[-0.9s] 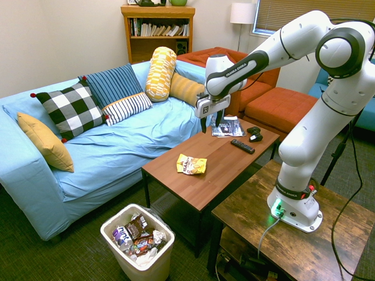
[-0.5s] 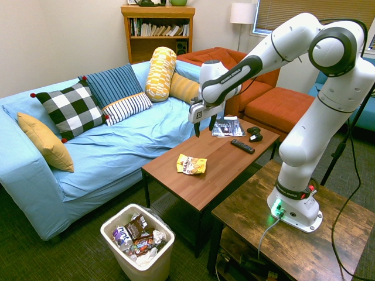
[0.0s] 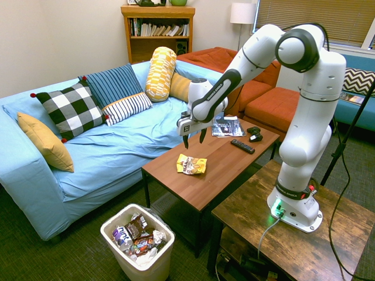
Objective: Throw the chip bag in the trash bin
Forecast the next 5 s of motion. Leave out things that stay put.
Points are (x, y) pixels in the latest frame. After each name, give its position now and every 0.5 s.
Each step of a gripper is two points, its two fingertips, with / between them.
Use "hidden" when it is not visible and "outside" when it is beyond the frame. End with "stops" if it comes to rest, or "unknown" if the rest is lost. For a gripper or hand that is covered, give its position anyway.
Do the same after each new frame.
yellow chip bag: (192, 165) (192, 165) (191, 165) (190, 164) (190, 164) (193, 163) (190, 157) (170, 161) (153, 188) (152, 198) (150, 207)
robot gripper: (187, 149)/(201, 143) (181, 160)/(195, 155) (181, 167)/(195, 162) (181, 168)/(194, 164) (183, 167)/(191, 164) (187, 164)/(192, 163) (184, 157)/(187, 156) (163, 164)/(166, 162) (145, 192)/(148, 189) (142, 202)/(147, 197) (140, 212)/(146, 205)

